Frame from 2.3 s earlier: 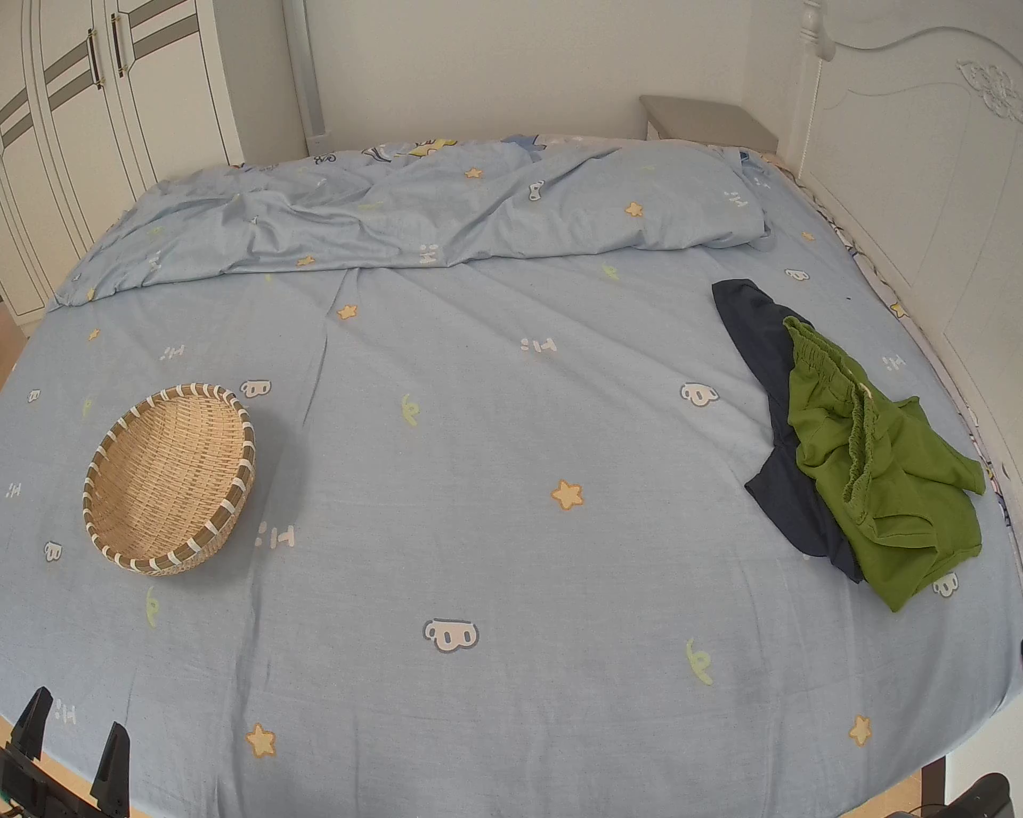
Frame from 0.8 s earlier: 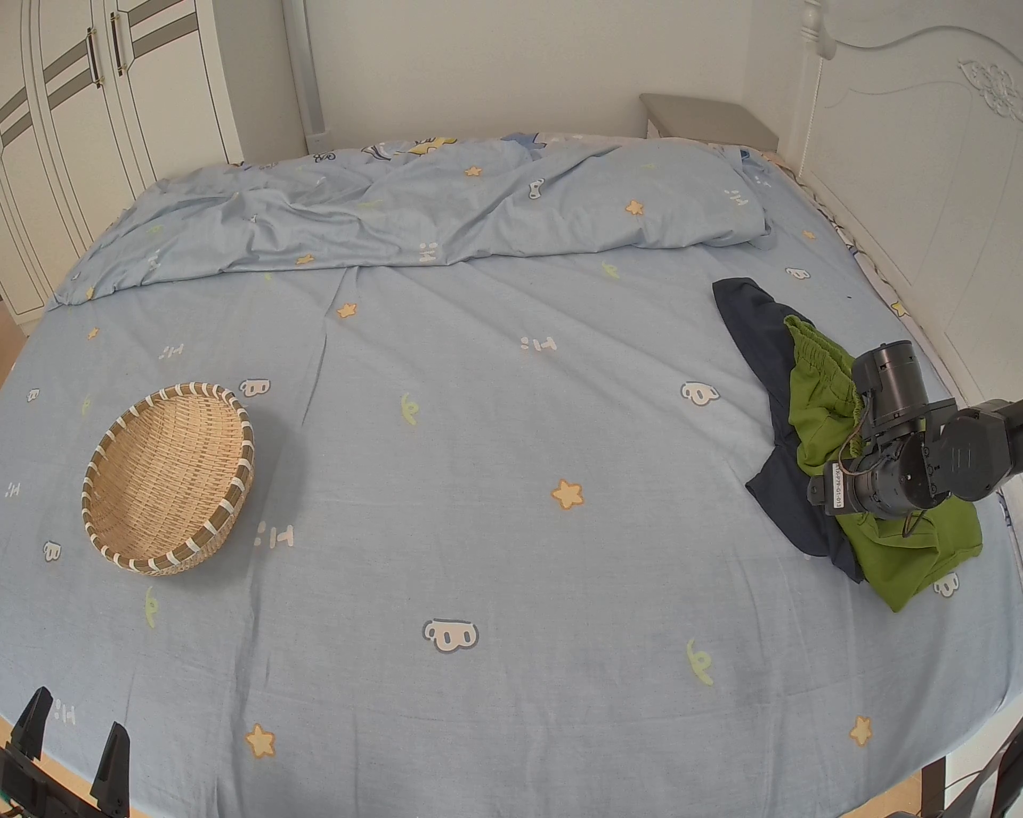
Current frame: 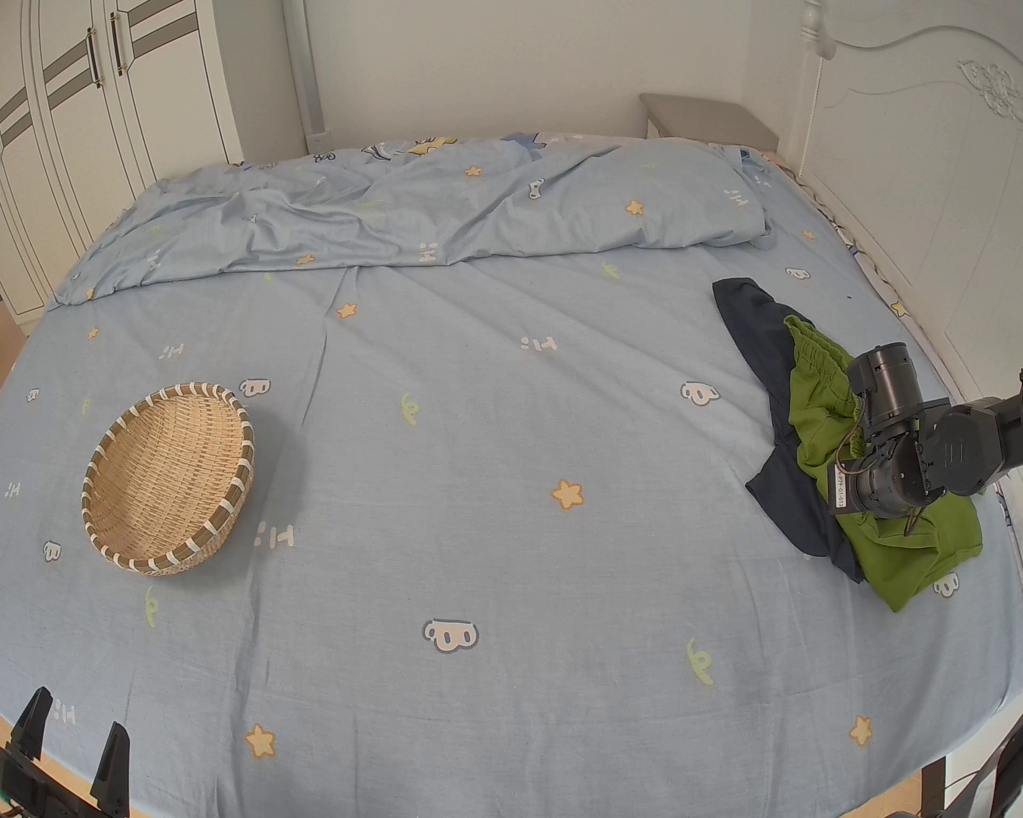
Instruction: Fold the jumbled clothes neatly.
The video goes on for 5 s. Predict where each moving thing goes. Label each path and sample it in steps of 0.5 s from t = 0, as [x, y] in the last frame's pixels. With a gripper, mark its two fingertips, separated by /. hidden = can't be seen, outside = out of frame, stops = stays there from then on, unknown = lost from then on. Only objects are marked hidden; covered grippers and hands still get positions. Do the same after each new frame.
green drawstring shorts: [879, 467] [878, 466] [858, 473] [760, 514] [662, 554] [611, 607] [598, 626] stops
robot's left gripper: [43, 685]/[114, 722] [43, 685]/[114, 722] [43, 685]/[114, 722] [43, 685]/[114, 722] [43, 685]/[114, 722] [43, 684]/[114, 722] [43, 685]/[114, 722] [44, 684]/[116, 723] [20, 663]/[74, 706] [160, 686]/[195, 740] [312, 749]/[375, 794]
robot's right gripper: [831, 493]/[874, 487] [850, 487]/[857, 486] [823, 461]/[831, 461] [637, 475]/[649, 475] [382, 515]/[397, 513] [320, 585]/[458, 555] [572, 524]/[684, 519] [786, 583]/[837, 593] [816, 684]/[855, 680] [826, 692]/[862, 689] [825, 702]/[861, 698]

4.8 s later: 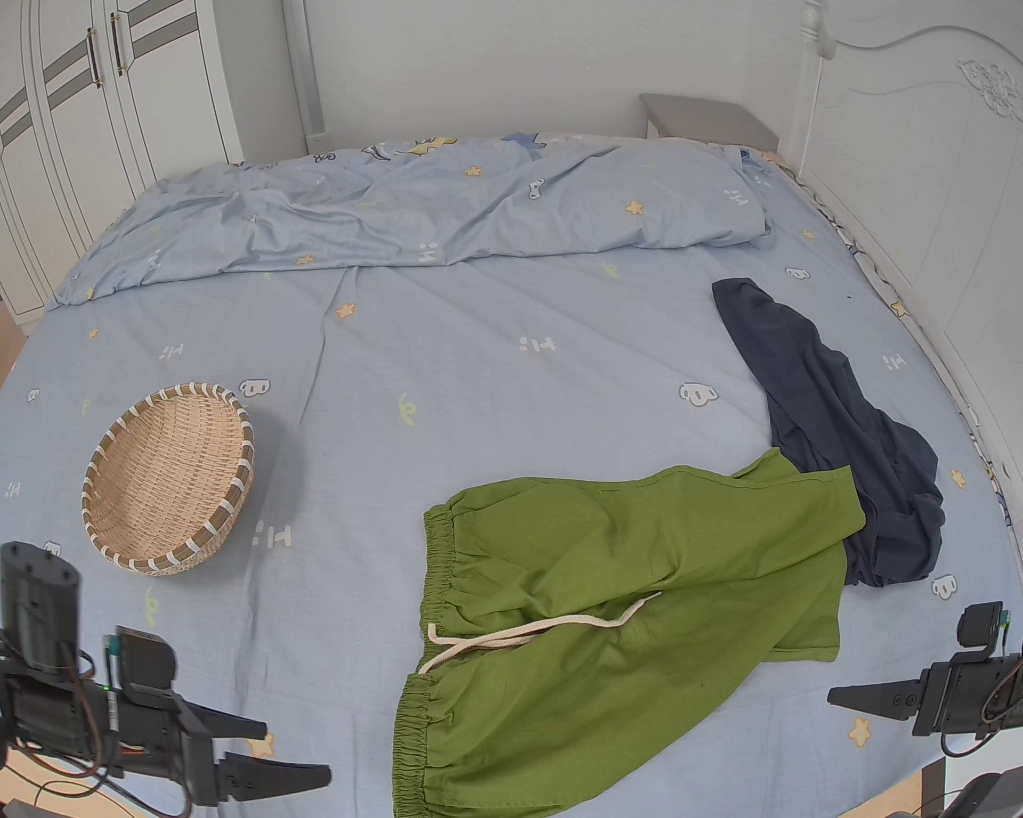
green drawstring shorts: [598, 626] [598, 626] [598, 626] [598, 626] [596, 624] [586, 613] [585, 605] [585, 605] [585, 605] [576, 606] [563, 618]
robot's left gripper: [261, 722]/[319, 767] [362, 767]/[429, 806] [393, 770]/[462, 804] [404, 782]/[469, 810] [404, 792]/[411, 795] [333, 718]/[339, 717] [330, 677]/[336, 676] [332, 681]/[337, 680] [332, 681]/[337, 680] [319, 676]/[324, 675] [276, 699]/[281, 697]
robot's right gripper: [826, 697]/[862, 694] [824, 708]/[861, 703] [823, 711]/[860, 706] [822, 714]/[860, 710] [821, 718]/[856, 713] [793, 727]/[832, 715] [778, 706]/[817, 699] [758, 683]/[796, 680] [761, 693]/[781, 691] [773, 691]/[777, 691] [756, 725]/[759, 724]

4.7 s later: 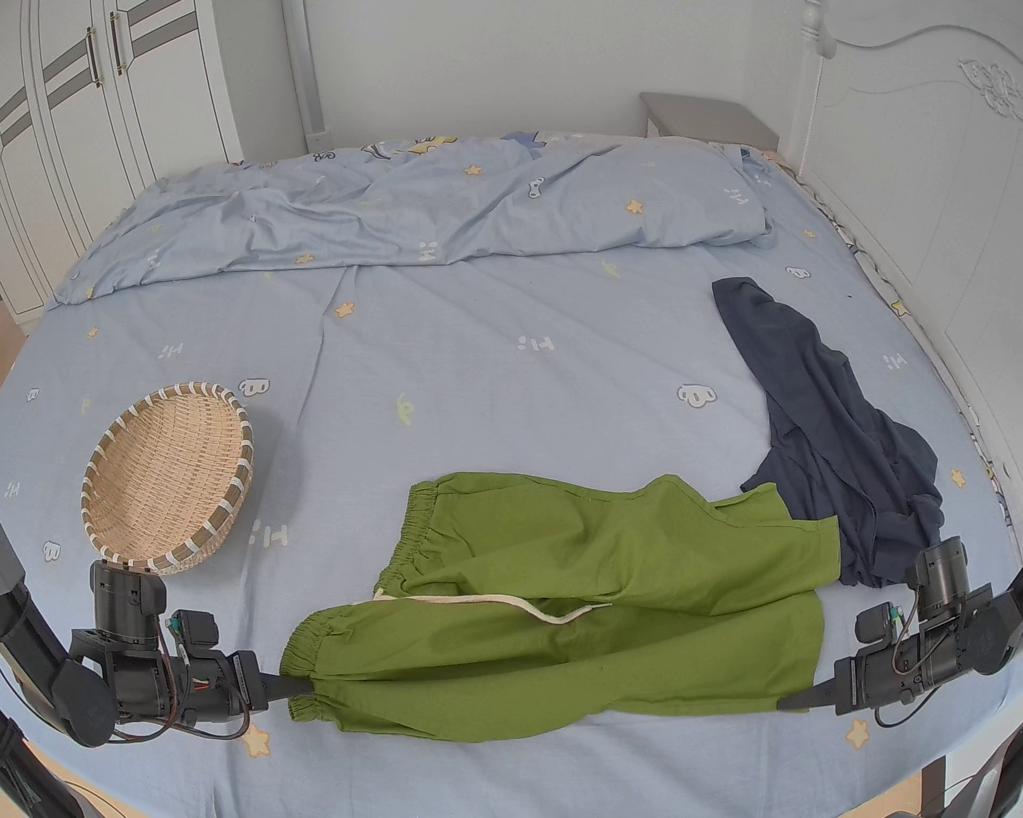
green drawstring shorts: [571, 607] [557, 625] [544, 642] [531, 660] [531, 665] stops
robot's left gripper: [300, 681]/[305, 680] [271, 720]/[276, 718] [249, 726]/[254, 724] [261, 752]/[266, 751] [264, 771]/[269, 770] [247, 782]/[292, 780] [231, 746]/[280, 736] [218, 585]/[265, 561] [279, 508]/[329, 480] [315, 522]/[366, 498] [338, 515]/[389, 494]
robot's right gripper: [774, 705]/[778, 705] [753, 729]/[756, 727] [768, 754]/[771, 752] [776, 770]/[779, 769] [780, 772]/[783, 771] [769, 777]/[791, 770] [775, 719]/[813, 710] [810, 578]/[842, 578] [814, 509]/[845, 511] [797, 509]/[828, 509] [795, 510]/[827, 510]

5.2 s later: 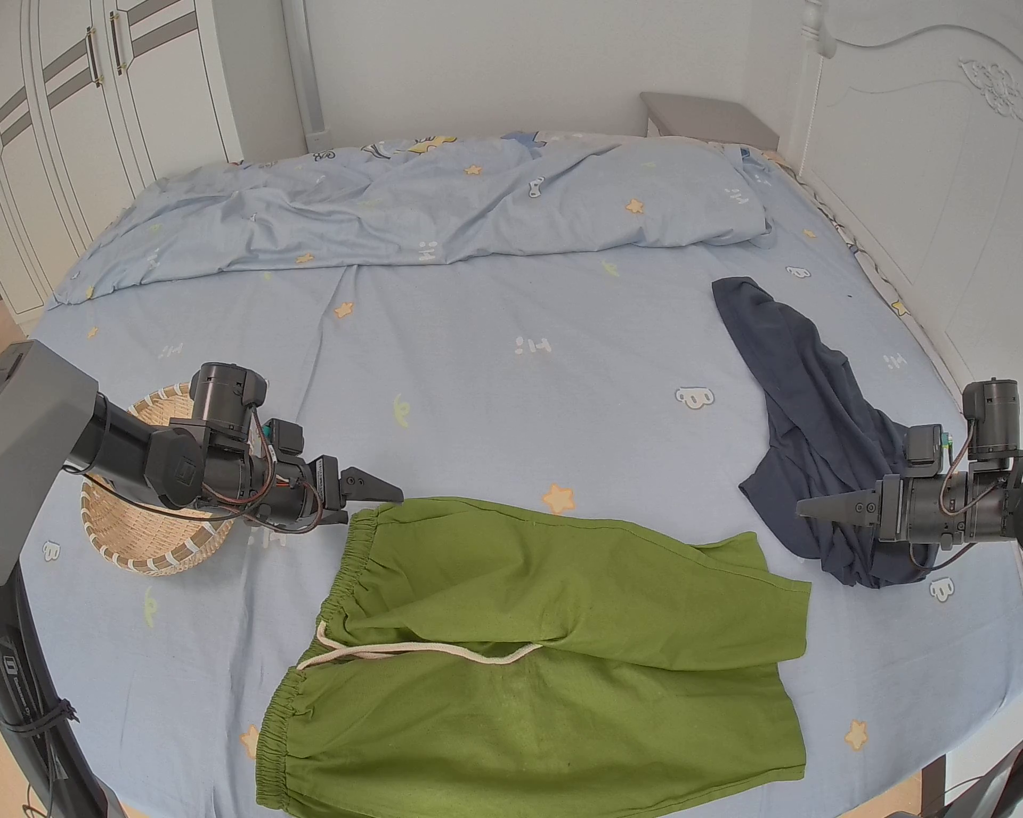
green drawstring shorts: [529, 669] [527, 667] [525, 665] [523, 663] [522, 662] [521, 660] [523, 652] [528, 636] [528, 615] [526, 593] [524, 576]
robot's left gripper: [344, 513]/[395, 492] [369, 521]/[398, 511] [365, 517]/[371, 515] [353, 509]/[359, 506] [352, 506]/[358, 504] [351, 505]/[358, 502] [338, 500]/[344, 497] [317, 483]/[323, 480] [300, 467]/[305, 464] [284, 453]/[290, 450] [274, 427]/[280, 424]
robot's right gripper: [795, 511]/[827, 511] [795, 511]/[827, 511] [794, 514]/[826, 516] [783, 558]/[817, 563] [759, 583]/[795, 587] [763, 584]/[771, 585] [773, 567]/[775, 567] [773, 507]/[775, 507] [769, 447]/[772, 447] [745, 374]/[749, 375] [714, 324]/[718, 325]

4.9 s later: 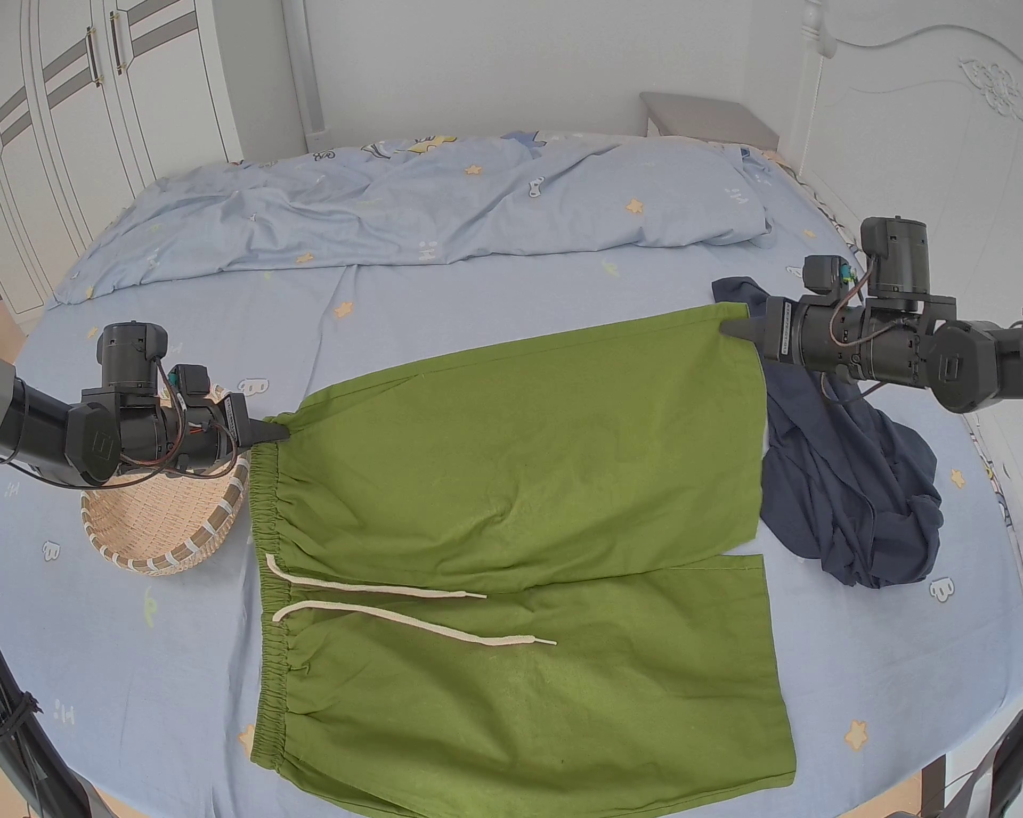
robot's left gripper: [275, 431]/[281, 428] [275, 417]/[281, 414] [275, 421]/[280, 418] [274, 421]/[279, 419] [262, 428]/[306, 406] [262, 410]/[308, 387] [236, 523]/[282, 495] [258, 729]/[295, 714] [253, 752]/[297, 753] [260, 733]/[303, 733] [272, 739]/[300, 738]
robot's right gripper: [718, 330]/[722, 331] [703, 338]/[707, 338] [690, 345]/[693, 345] [687, 354]/[690, 355] [659, 361]/[709, 366] [671, 349]/[723, 360] [727, 452]/[778, 473] [765, 551]/[810, 568] [784, 538]/[827, 559] stops

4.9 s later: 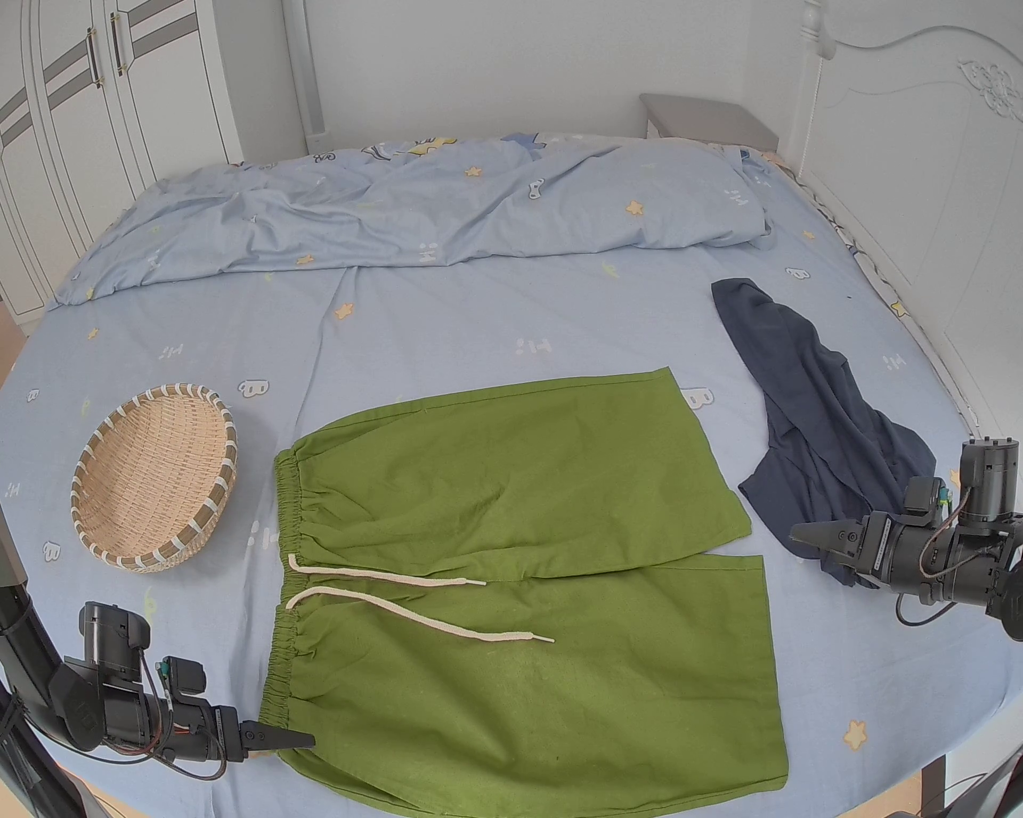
green drawstring shorts: [523, 594] [521, 595] [520, 596] [519, 596] [519, 596] [519, 596] [519, 596] [519, 593] [518, 567] [516, 524] [518, 501]
robot's left gripper: [267, 739]/[307, 737] [277, 740]/[281, 740] [267, 734]/[272, 733] [267, 733]/[271, 732] [268, 734]/[273, 733] [269, 734]/[273, 734] [269, 734]/[273, 733] [268, 734]/[273, 733] [264, 693]/[269, 689] [242, 541]/[247, 535] [254, 481]/[259, 475]
robot's right gripper: [788, 535]/[830, 556] [779, 583]/[819, 599] [764, 745]/[804, 737] [748, 785]/[787, 768] [731, 789]/[771, 771] [719, 802]/[759, 780] [737, 795]/[748, 789] [746, 792]/[750, 791] [762, 685]/[766, 684] [768, 475]/[771, 477] [750, 374]/[754, 377]

